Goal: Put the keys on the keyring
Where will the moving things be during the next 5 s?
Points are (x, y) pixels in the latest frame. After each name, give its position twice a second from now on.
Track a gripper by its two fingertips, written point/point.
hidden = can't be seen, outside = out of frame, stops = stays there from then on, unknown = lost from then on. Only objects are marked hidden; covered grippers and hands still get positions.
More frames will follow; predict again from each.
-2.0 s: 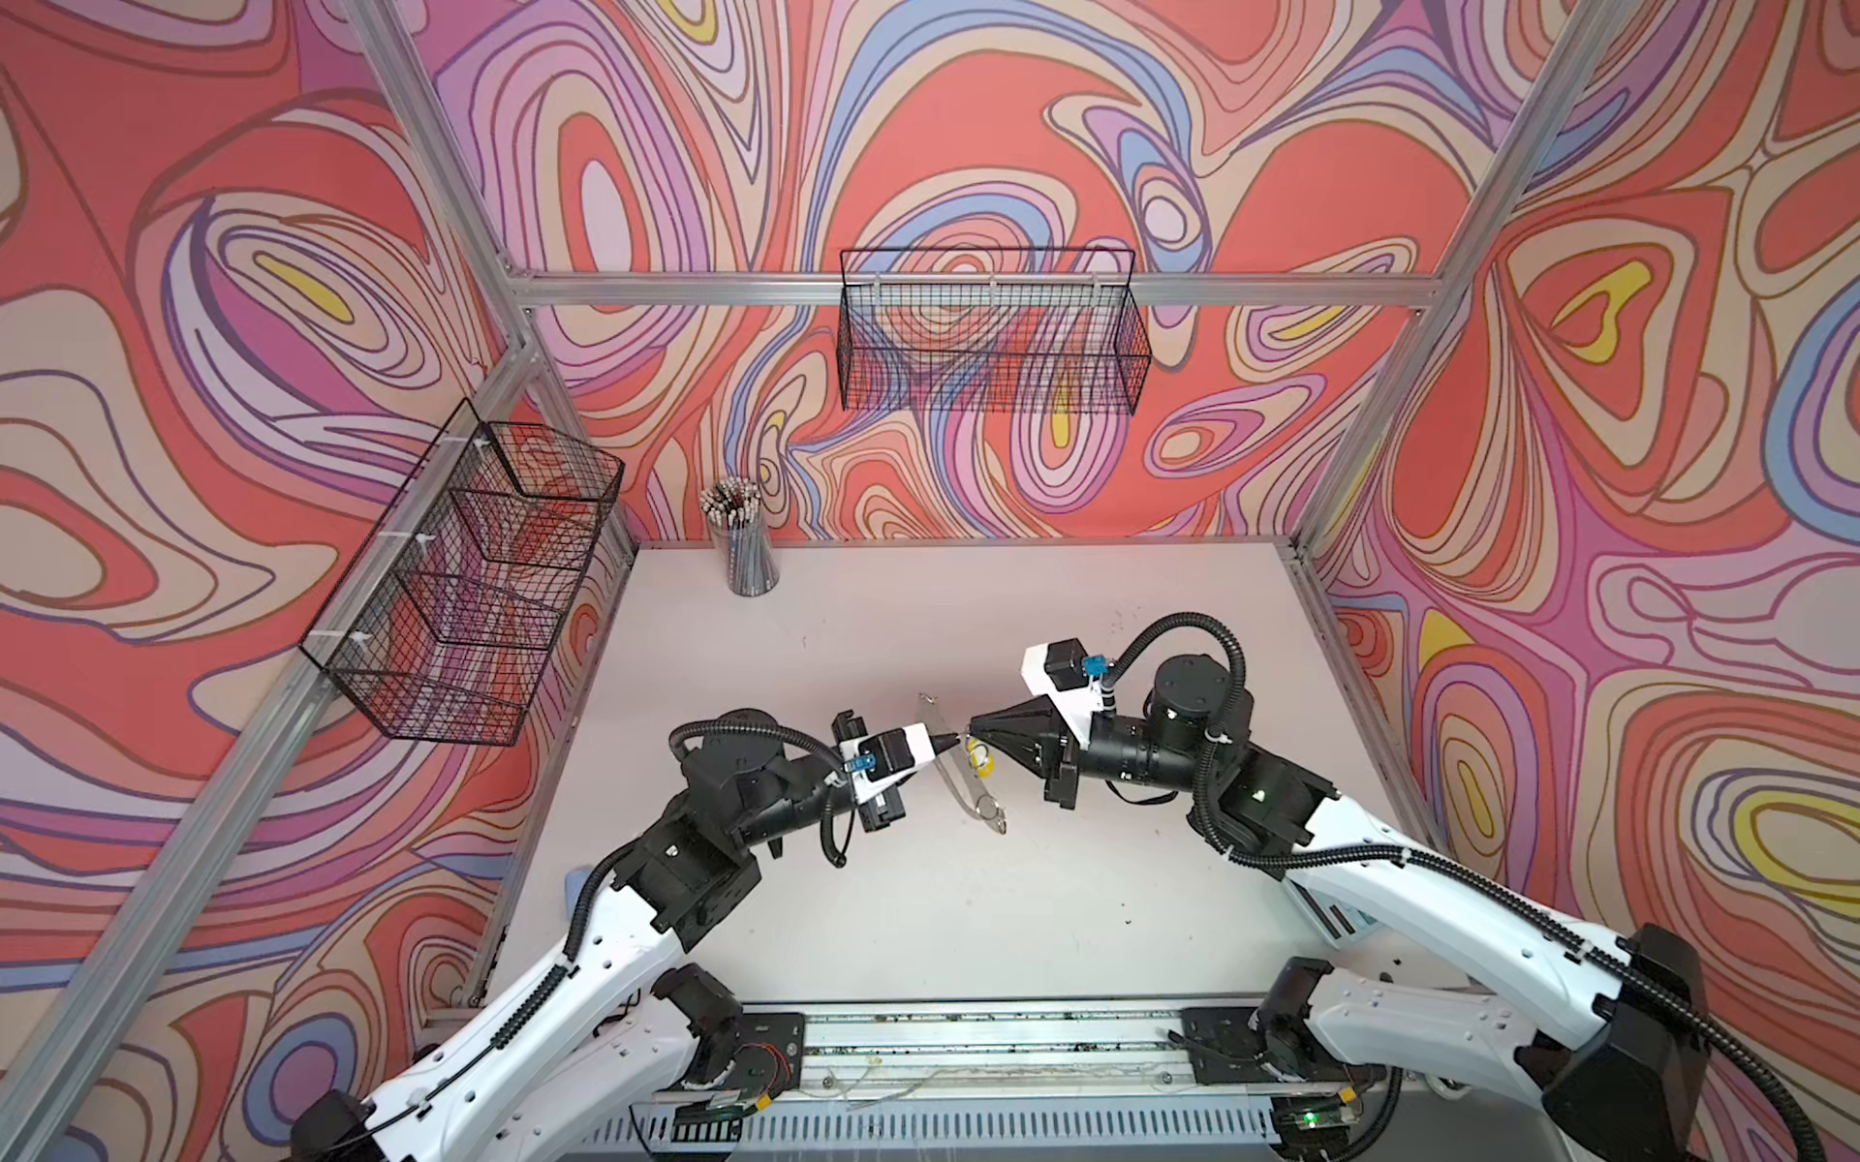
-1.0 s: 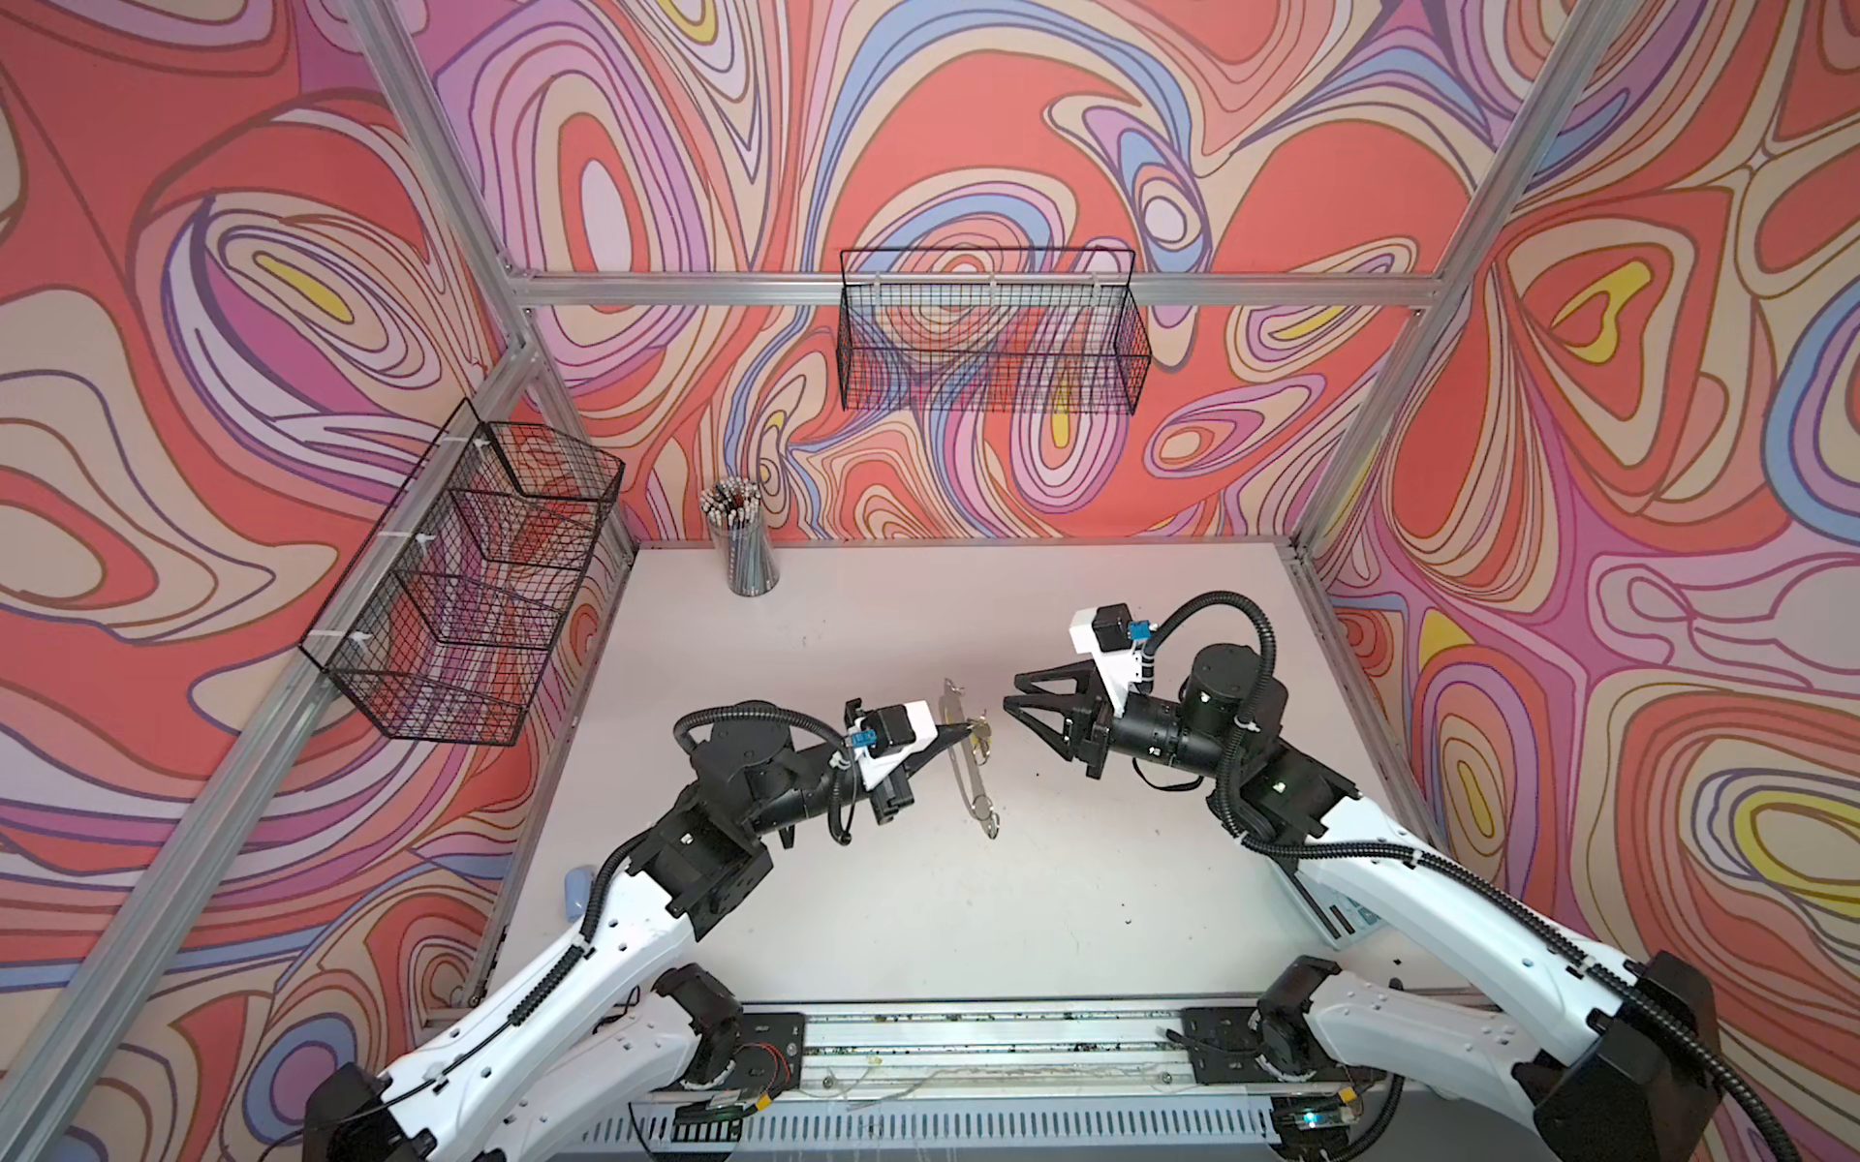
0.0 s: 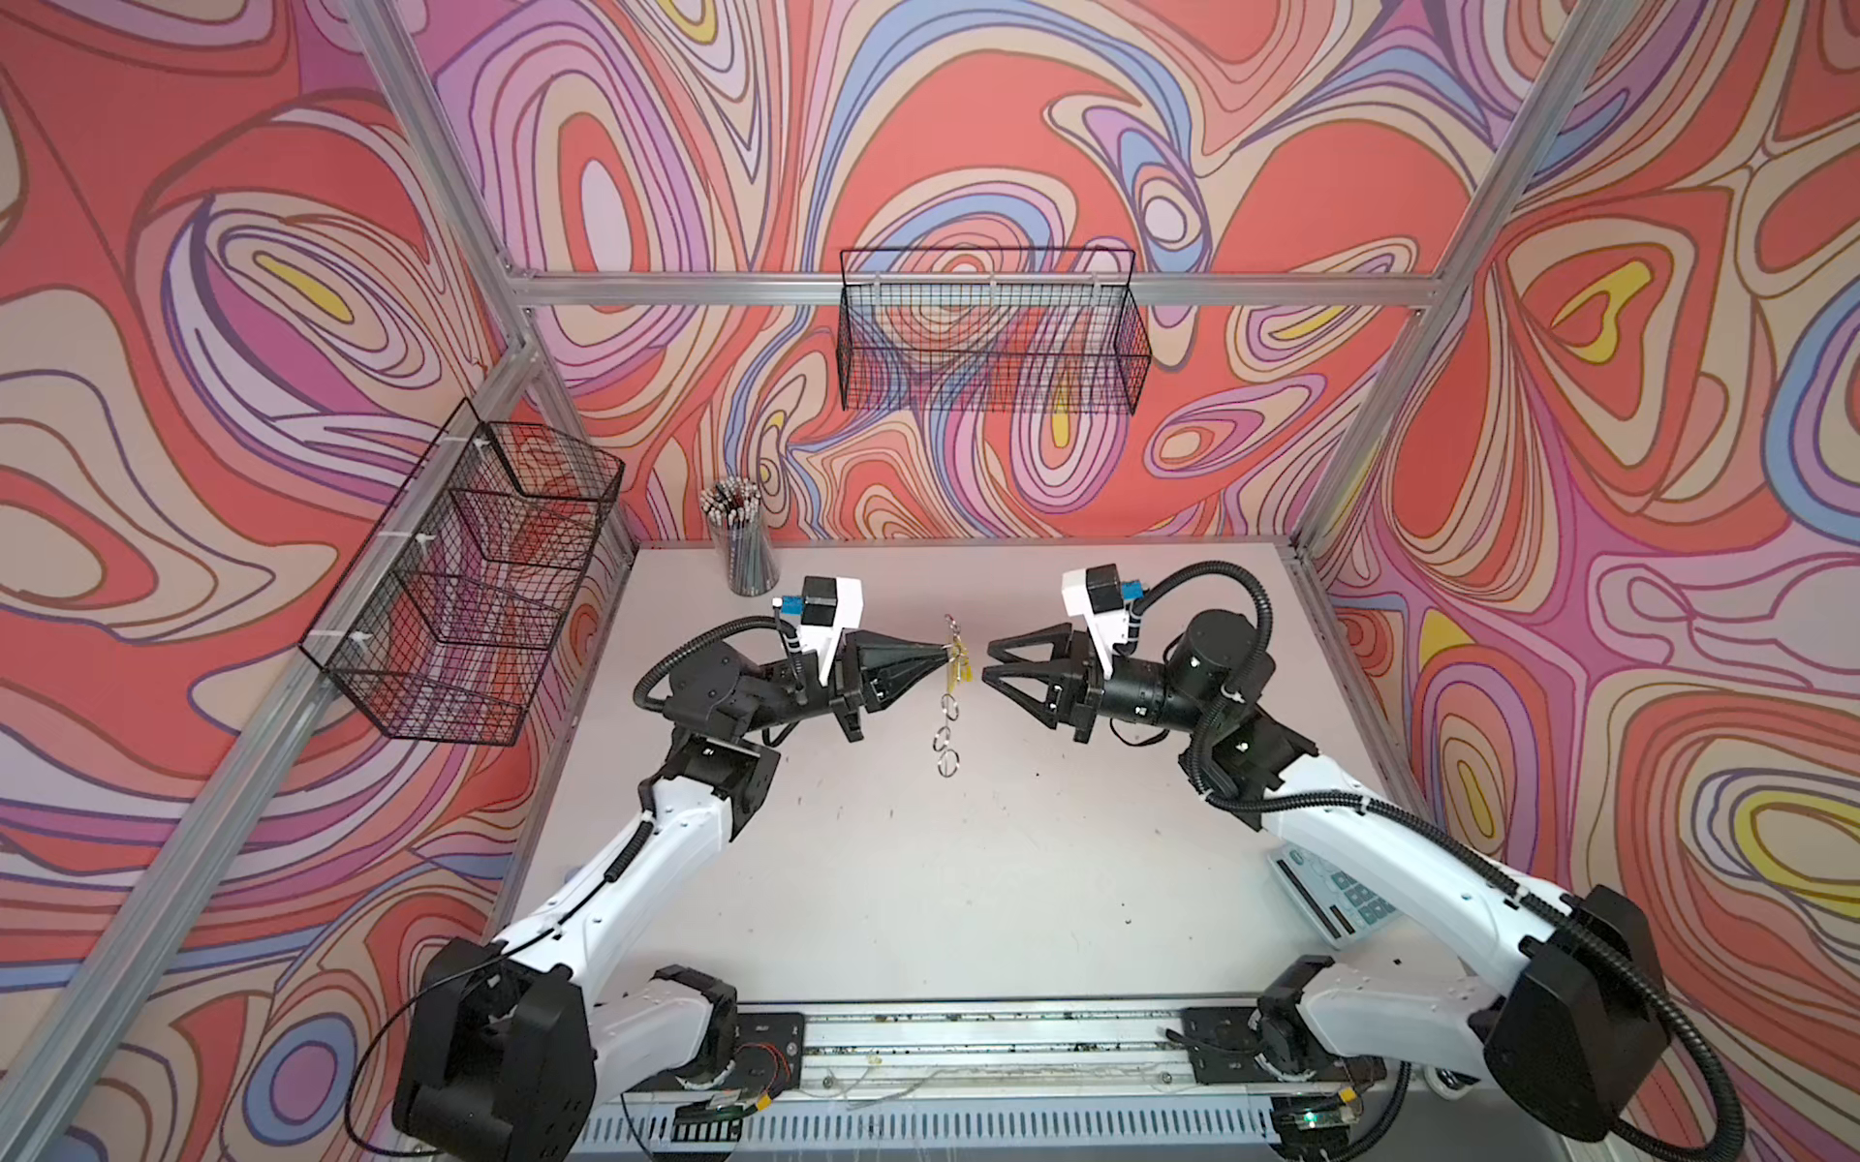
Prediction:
robot's right gripper: (984, 671)/(989, 649) (974, 663)/(976, 643) (960, 665)/(962, 651) (961, 656)/(963, 646) (956, 660)/(956, 659) (952, 665)/(953, 659) (972, 662)/(977, 644) (954, 648)/(957, 633) stops

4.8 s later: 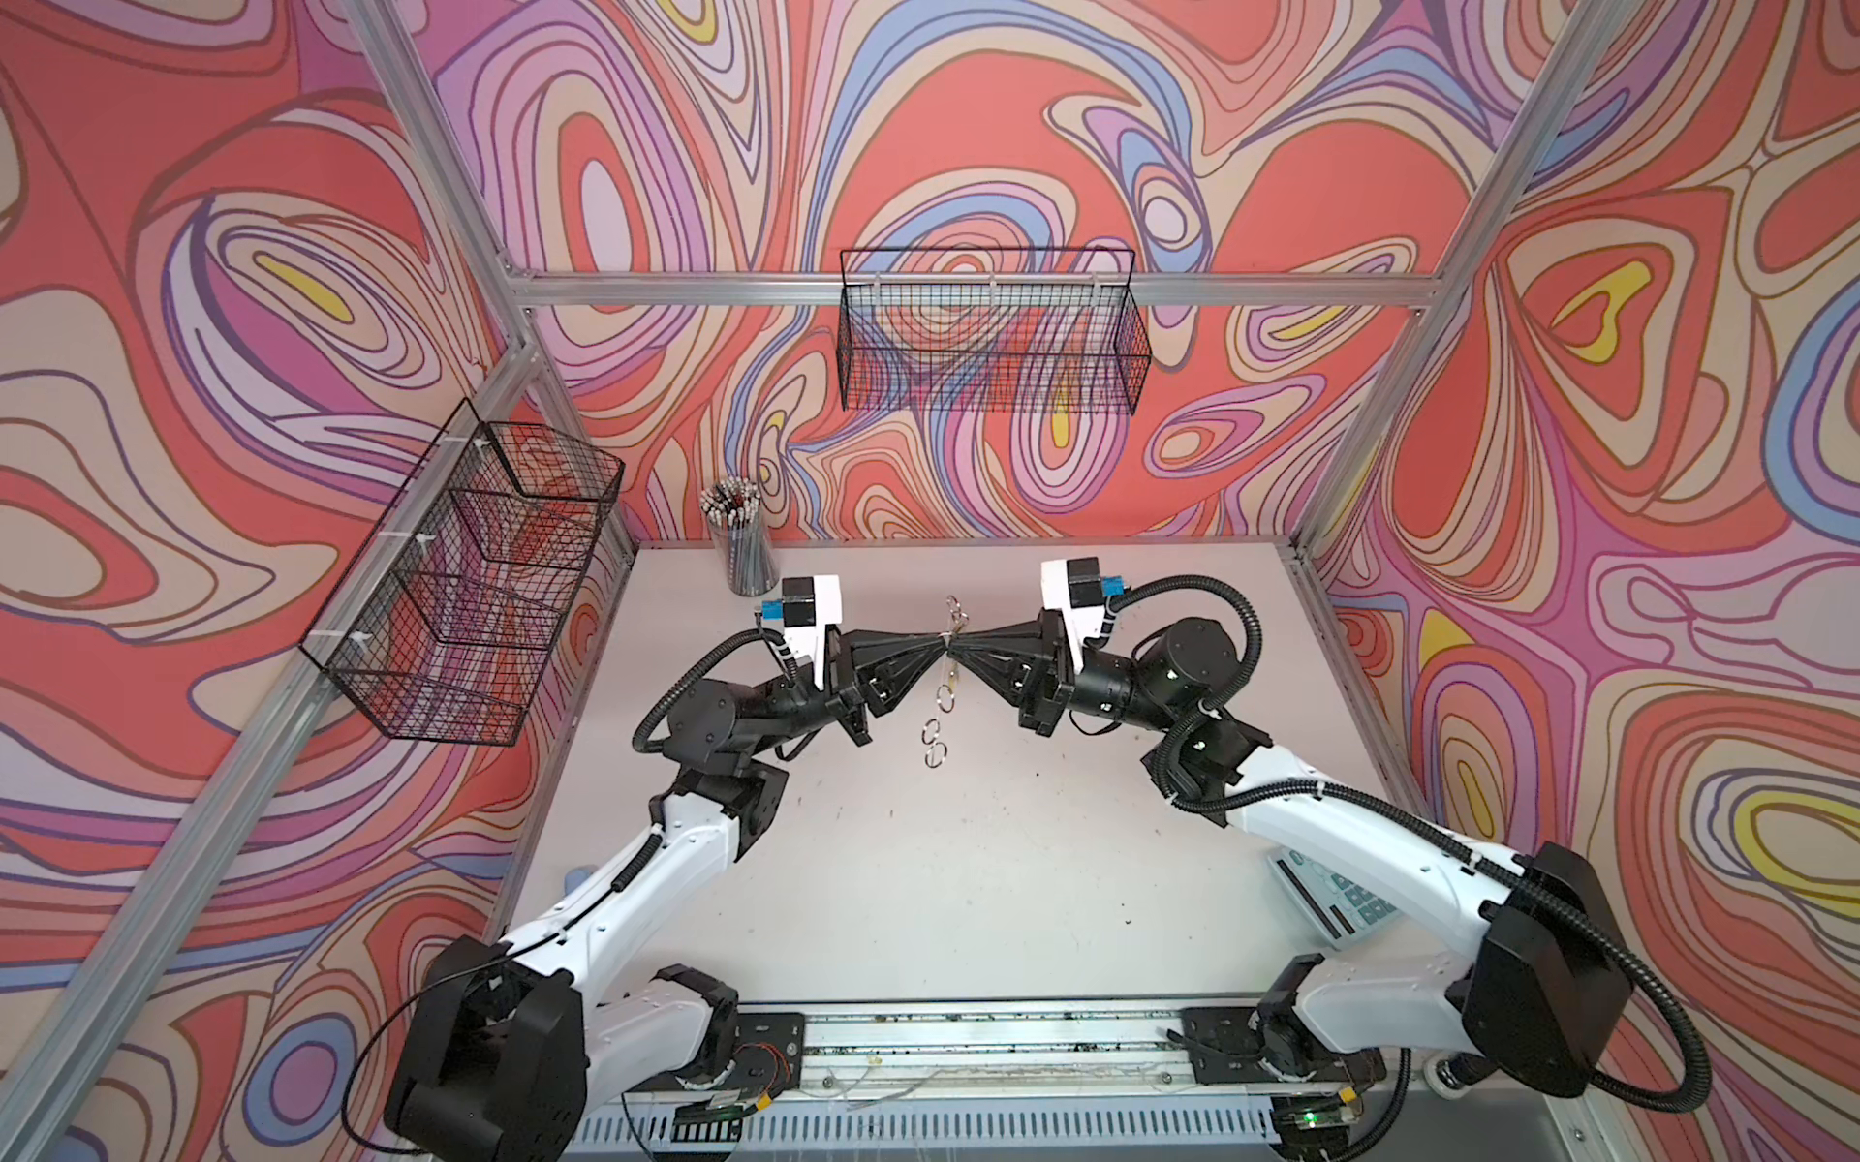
metal keyring plate with rings: (945, 683) (957, 702) (966, 720) (953, 738) (946, 751) (937, 762) (929, 767) (930, 768) (936, 769) (944, 770) (954, 763)
key with yellow tag: (953, 668) (963, 692) (968, 714) (953, 729) (950, 738) stops
robot's left gripper: (943, 643)/(943, 646) (932, 652)/(935, 662) (934, 679)/(938, 690) (931, 718)/(934, 729) (931, 724)/(933, 733) (926, 715)/(929, 724) (930, 724)/(931, 729) (933, 729)/(934, 733) stops
robot's right gripper: (950, 645)/(950, 644) (962, 641)/(962, 640) (957, 696)/(957, 695) (951, 706)/(952, 705) (945, 718)/(945, 717) (947, 723)/(947, 722) (943, 729)/(943, 728) (942, 732)/(942, 731) (941, 736)/(941, 735) (943, 741)/(943, 740) (968, 742)/(974, 712)

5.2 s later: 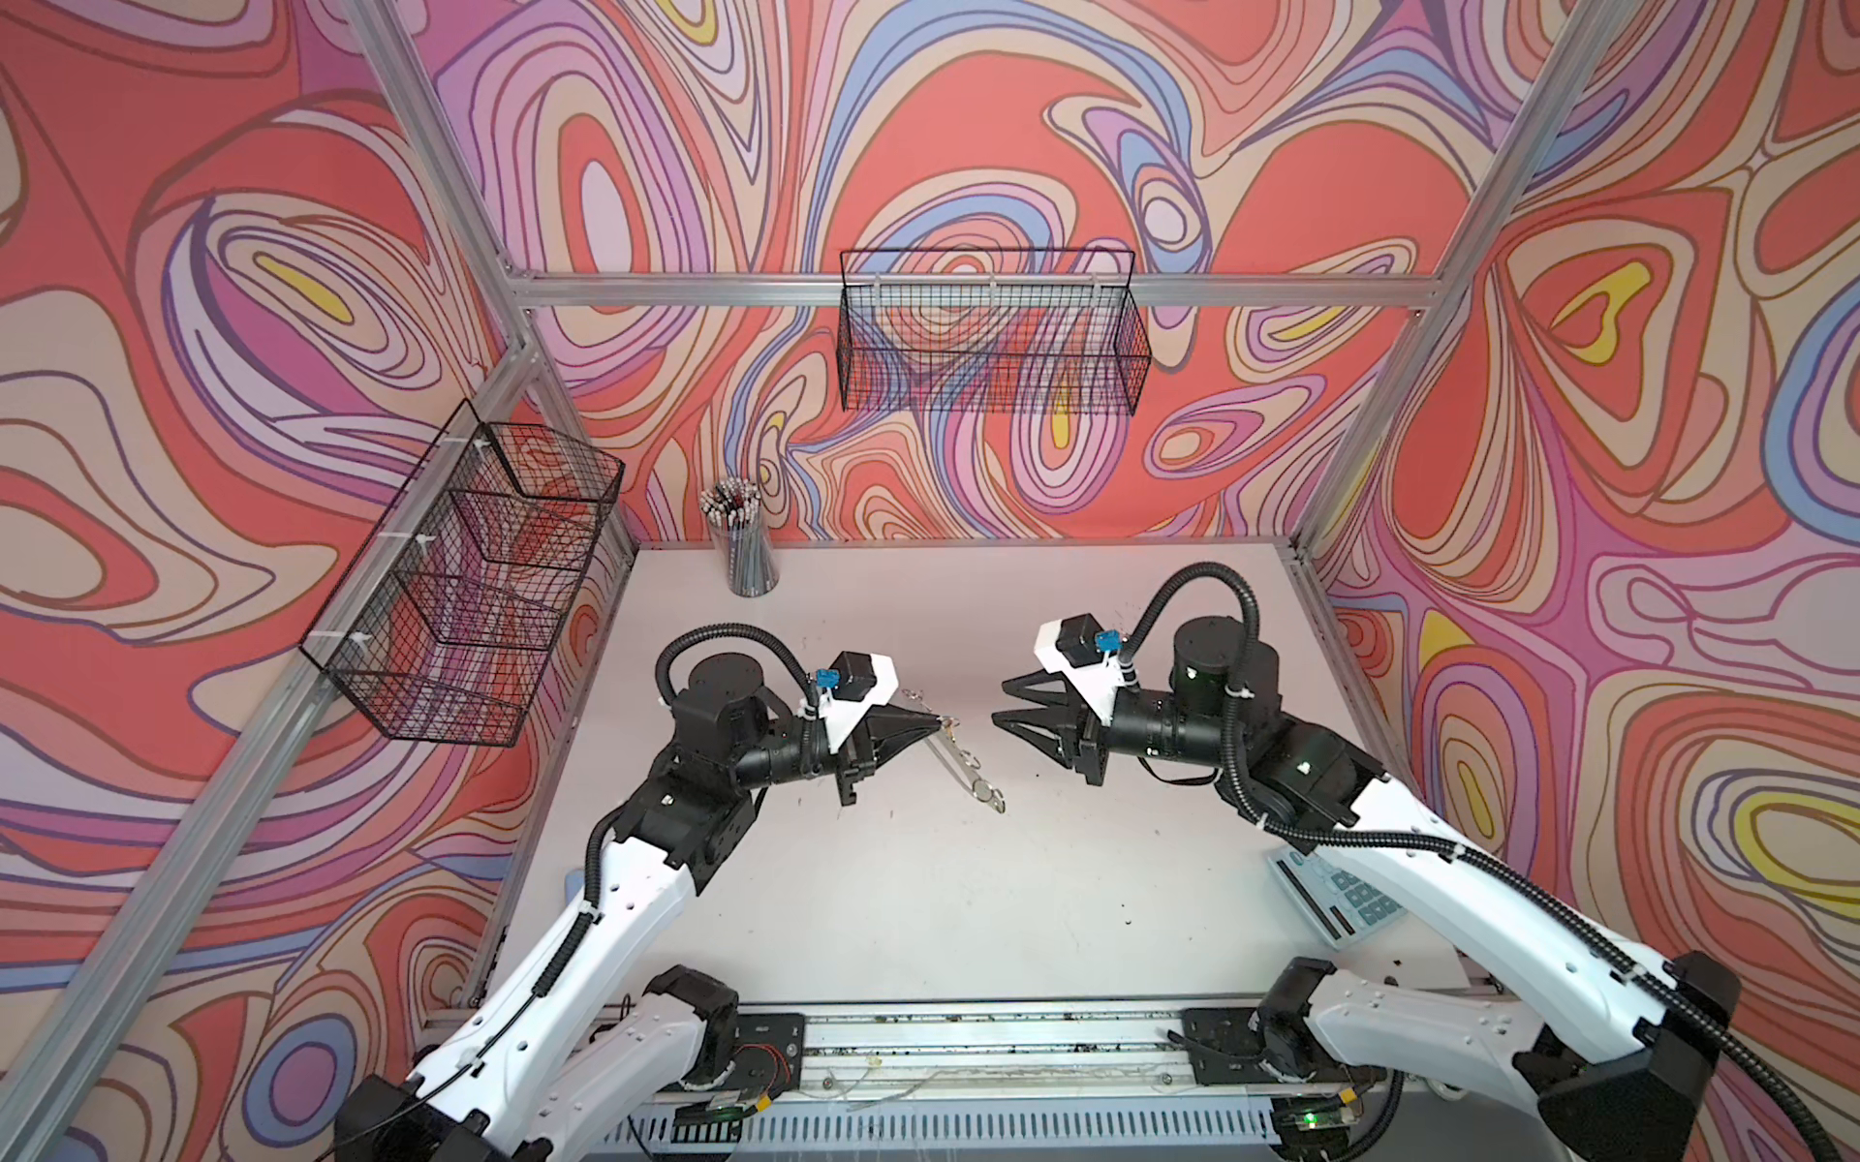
metal keyring plate with rings: (959, 758) (952, 718) (956, 724) (953, 726) (953, 726) (954, 724) (958, 726) (946, 726) (956, 712) (954, 693) (957, 686)
key with yellow tag: (950, 741) (956, 700) (961, 699) (957, 693) (959, 688) (959, 692) (959, 703) (957, 708) (956, 691) (957, 672) (960, 666)
robot's left gripper: (938, 723)/(938, 723) (944, 681)/(945, 682) (947, 689)/(947, 690) (947, 690)/(947, 691) (947, 691)/(947, 691) (948, 687)/(948, 687) (948, 687)/(948, 687) (949, 685)/(950, 685) (943, 671)/(943, 671) (945, 651)/(945, 651) (948, 646)/(948, 647)
robot's right gripper: (992, 718)/(1001, 690) (975, 694)/(982, 672) (974, 688)/(978, 672) (963, 692)/(964, 687) (966, 693)/(966, 692) (966, 692)/(966, 691) (968, 701)/(968, 700) (953, 711)/(954, 710) (976, 724)/(981, 708) (1018, 660)/(1026, 642) (994, 645)/(997, 629)

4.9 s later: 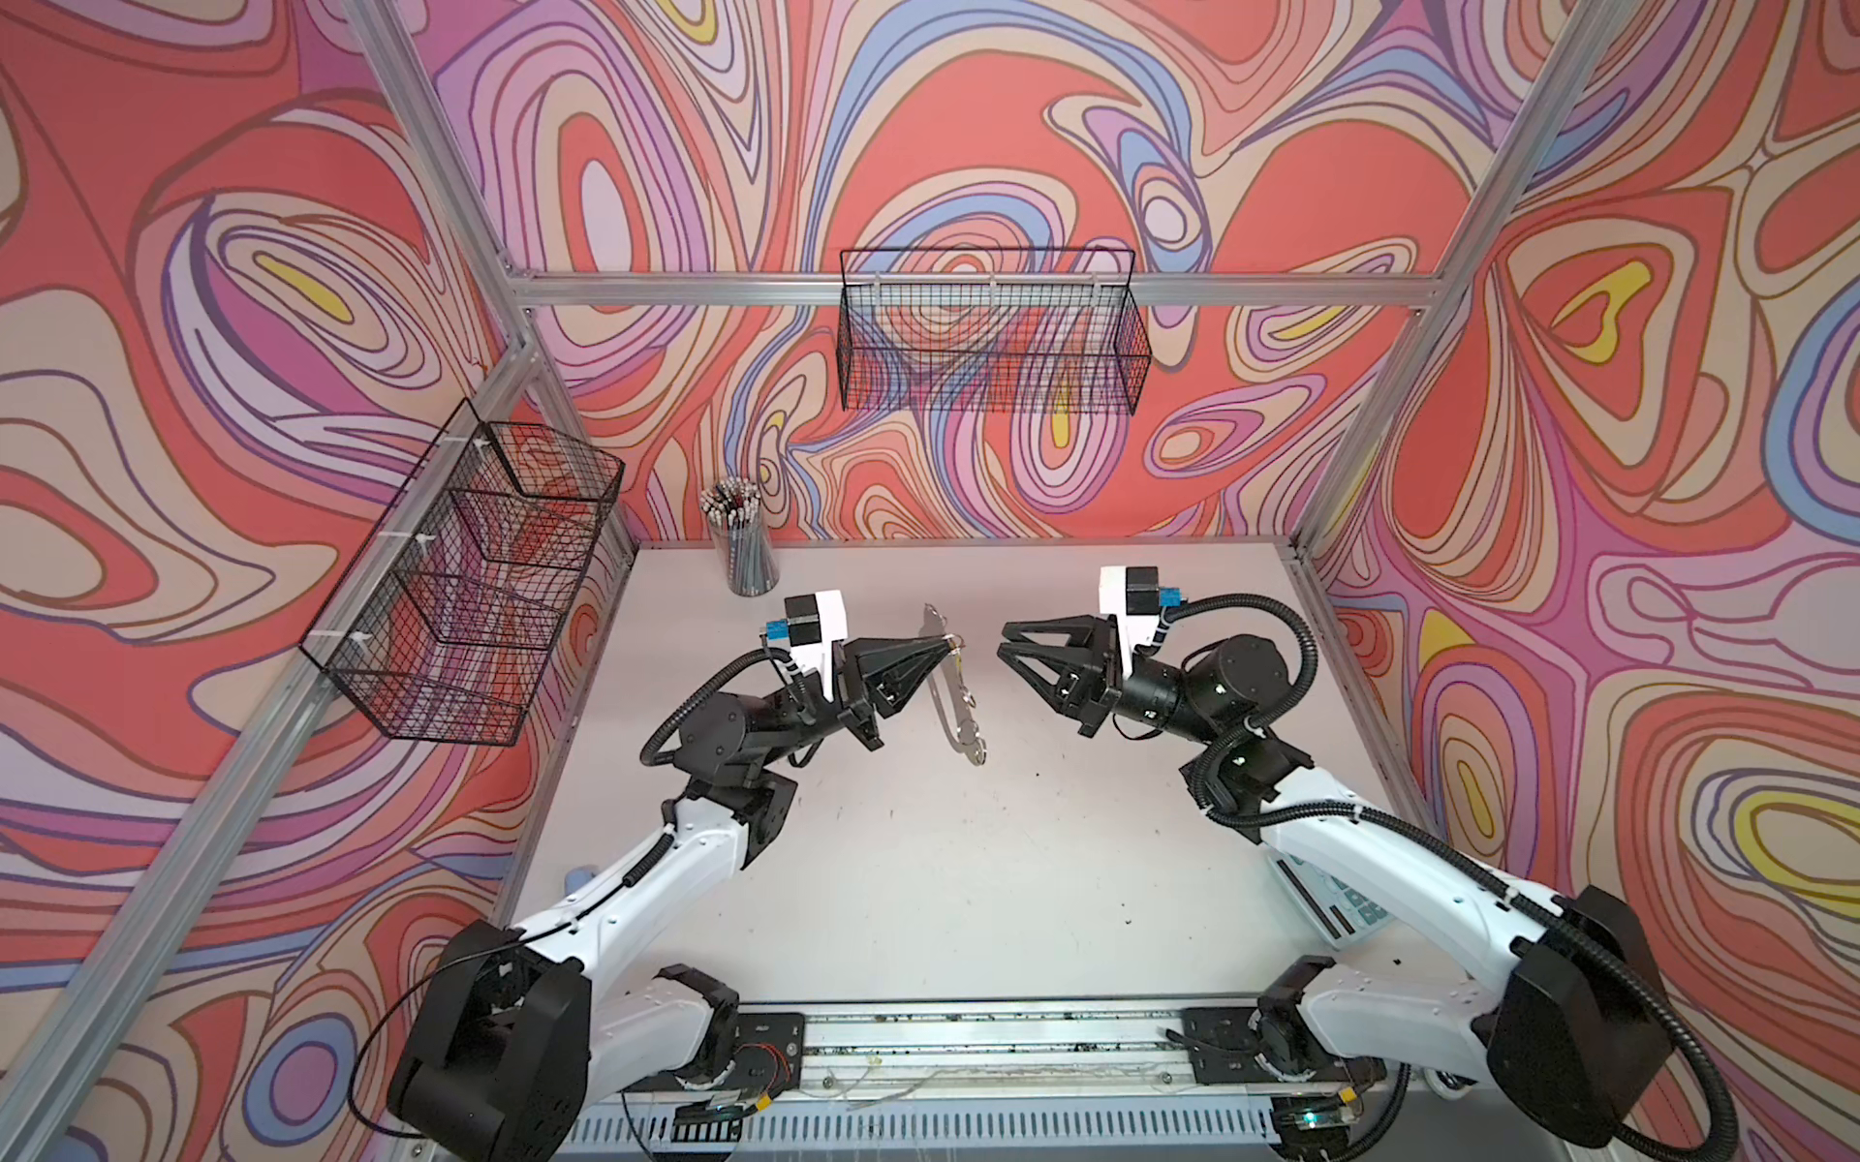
metal keyring plate with rings: (956, 686) (959, 690) (961, 694) (947, 691) (952, 718) (957, 746) (962, 773) (955, 767) (955, 761) (972, 735) (974, 746)
key with yellow tag: (959, 665) (962, 668) (965, 672) (959, 683) (960, 705) (961, 727) (962, 749) (960, 749) (959, 743) (966, 717) (965, 723)
key with yellow cap: hidden hidden hidden (959, 688) (961, 710) (963, 731) (965, 752) (963, 752) (962, 744) (972, 720) (968, 726)
robot's left gripper: (946, 645)/(947, 646) (951, 649)/(952, 649) (954, 652)/(954, 653) (954, 653)/(954, 654) (936, 666)/(940, 678) (940, 709)/(943, 720) (941, 721)/(944, 730) (947, 729)/(947, 732) (947, 731)/(948, 732) (951, 706)/(951, 707) (954, 712)/(954, 712)
robot's right gripper: (1000, 646)/(1004, 630) (970, 662)/(970, 641) (964, 660)/(964, 640) (959, 655)/(959, 654) (956, 680)/(956, 679) (962, 719)/(962, 718) (957, 727)/(957, 725) (953, 731)/(953, 730) (957, 732)/(961, 714) (984, 709)/(989, 688) (976, 716)/(980, 694)

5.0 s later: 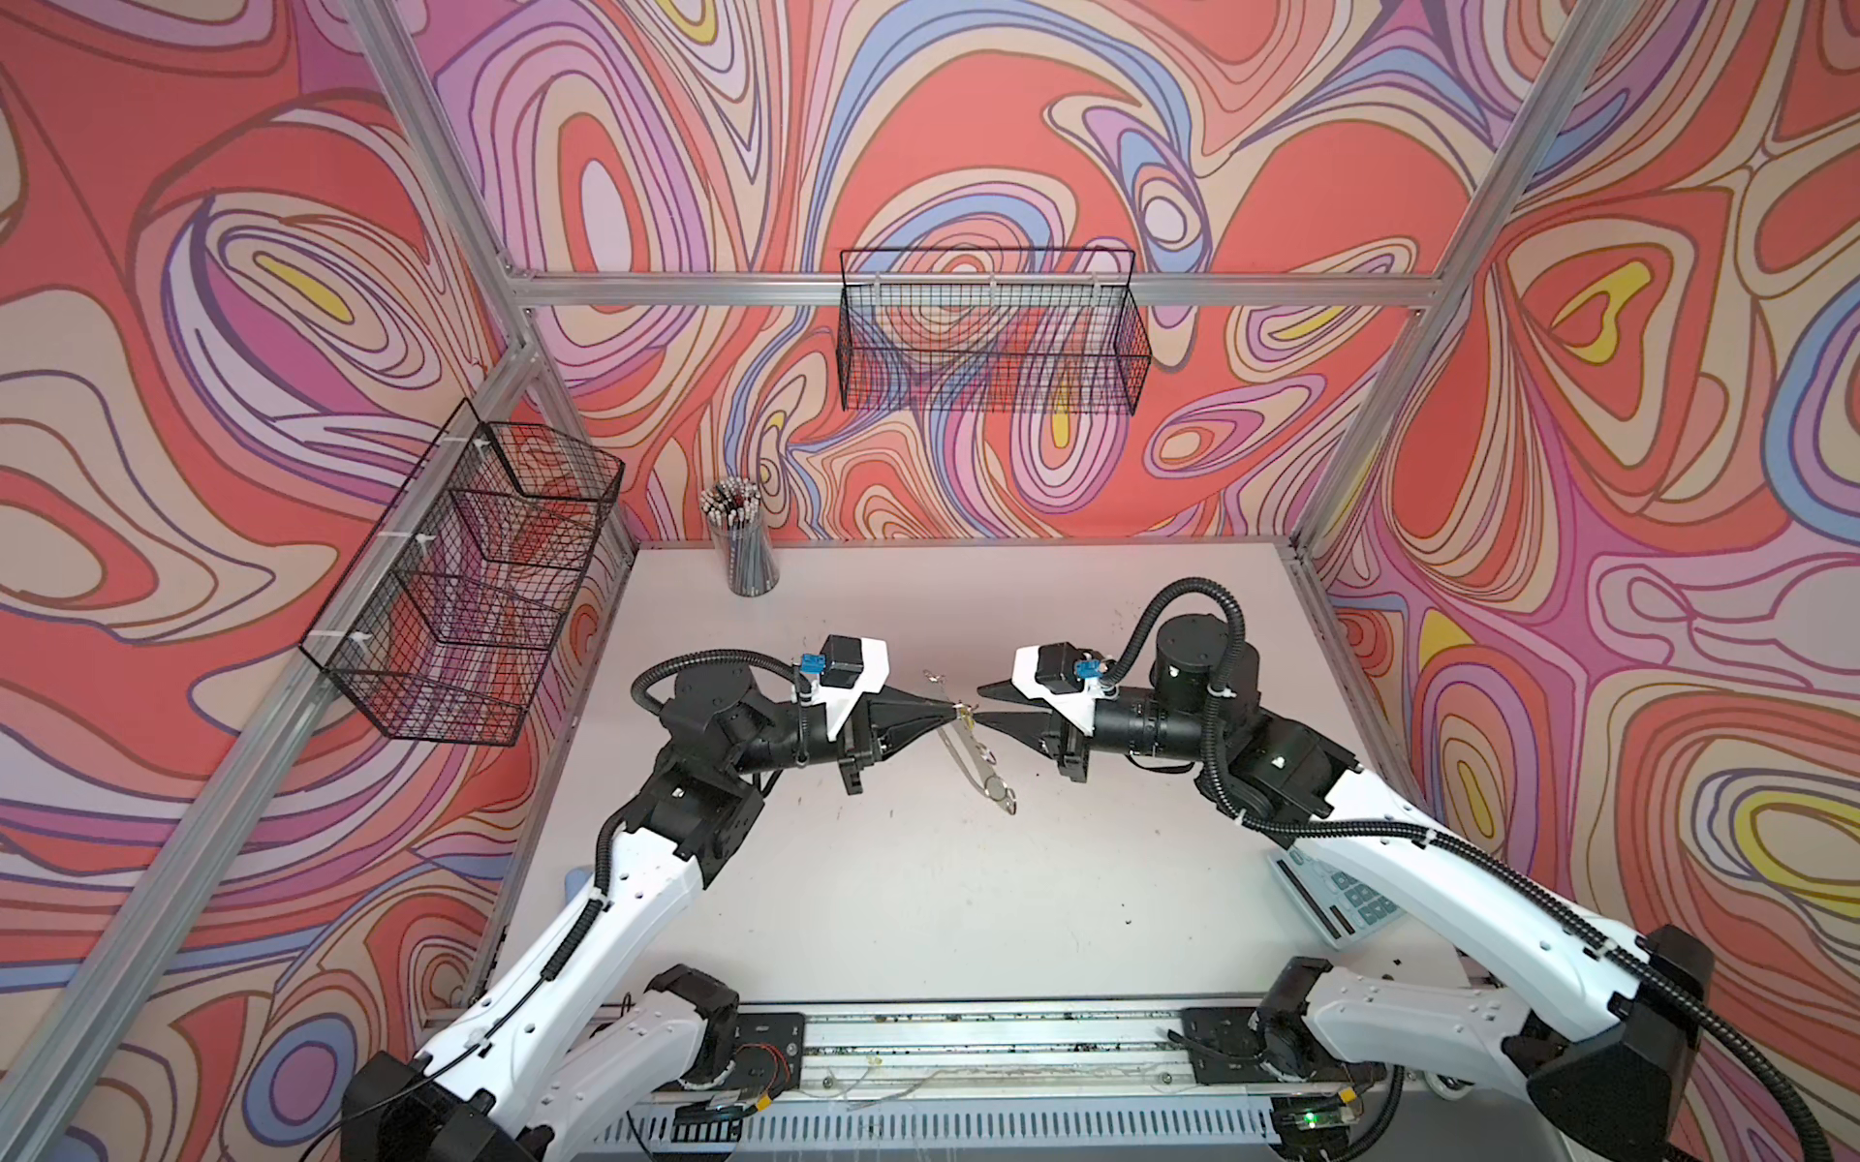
metal keyring plate with rings: (974, 747) (962, 749) (959, 746) (962, 731) (974, 721) (976, 722) (983, 725) (994, 731) (988, 736) (981, 726) (928, 698)
key with yellow tag: (965, 723) (965, 732) (966, 728) (978, 714) (984, 703) (992, 692) (994, 699) (991, 720) (985, 720) (976, 709) (928, 695)
robot's left gripper: (954, 712)/(954, 713) (955, 715)/(955, 716) (954, 708)/(955, 708) (975, 688)/(975, 689) (975, 685)/(975, 685) (974, 687)/(975, 687) (975, 686)/(975, 687) (975, 695)/(975, 696) (971, 705)/(972, 705) (956, 678)/(971, 713) (857, 656)/(914, 713)
robot's right gripper: (974, 716)/(978, 694) (970, 721)/(972, 706) (973, 714)/(973, 713) (972, 706)/(972, 705) (984, 701)/(986, 693) (977, 733)/(989, 698) (976, 710)/(977, 708) (980, 707)/(981, 706) (995, 698)/(996, 696) (992, 685)/(993, 684) (926, 680)/(927, 679)

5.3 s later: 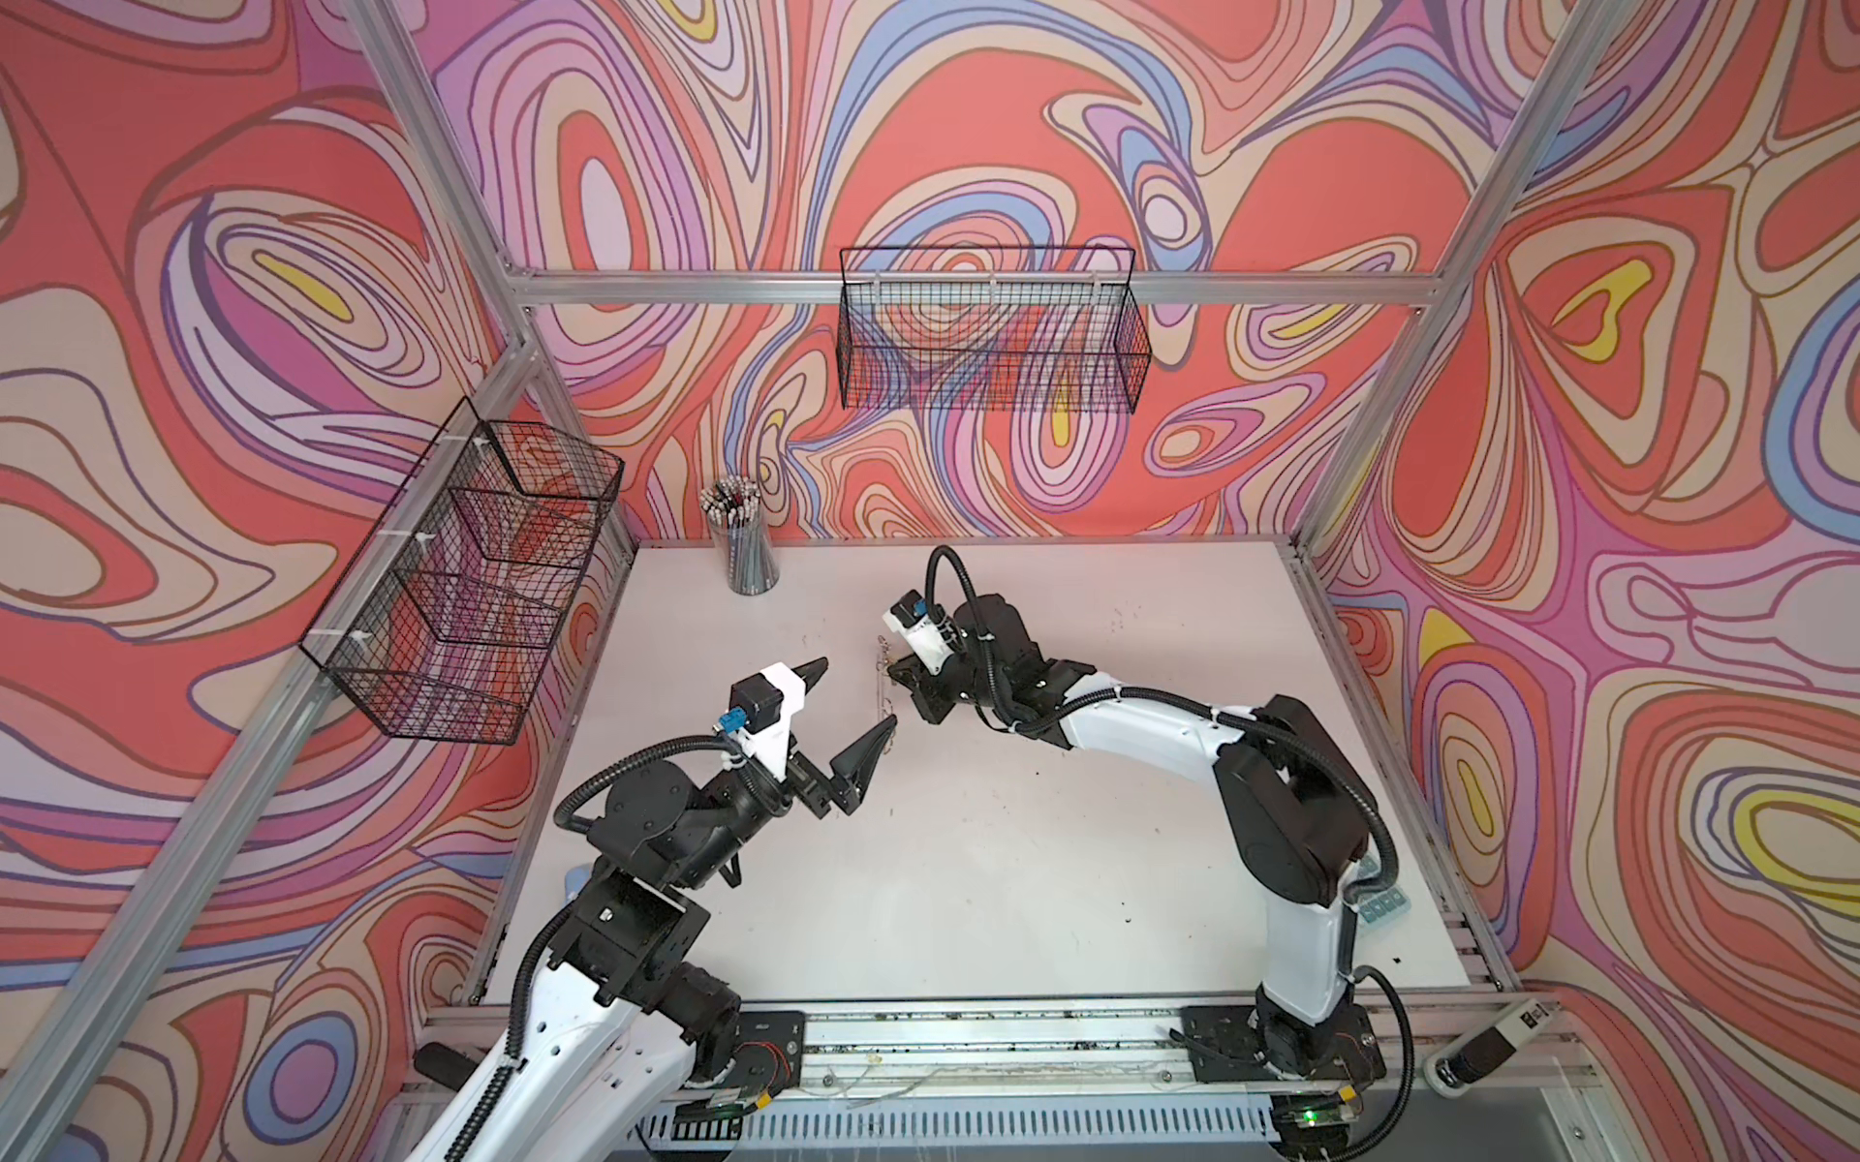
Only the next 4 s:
metal keyring plate with rings: (886, 680) (903, 679) (927, 674) (953, 695) (975, 711) stops
key with yellow tag: (892, 688) (915, 709) (945, 732) (948, 755) (950, 773) stops
robot's left gripper: (829, 664)/(893, 718) (823, 664)/(889, 716) (826, 664)/(892, 716) (827, 664)/(893, 716) (829, 666)/(895, 717) (824, 661)/(897, 705) (717, 673)/(795, 672) (700, 667)/(774, 665) (721, 718)/(791, 720)
robot's right gripper: (890, 672)/(891, 671) (924, 678)/(925, 677) (964, 724)/(965, 724) (990, 734)/(991, 733) (1012, 749)/(1021, 744) (1049, 724)/(1077, 713) (1144, 666)/(1213, 671) (1181, 684)/(1253, 696) (1182, 672)/(1252, 684)

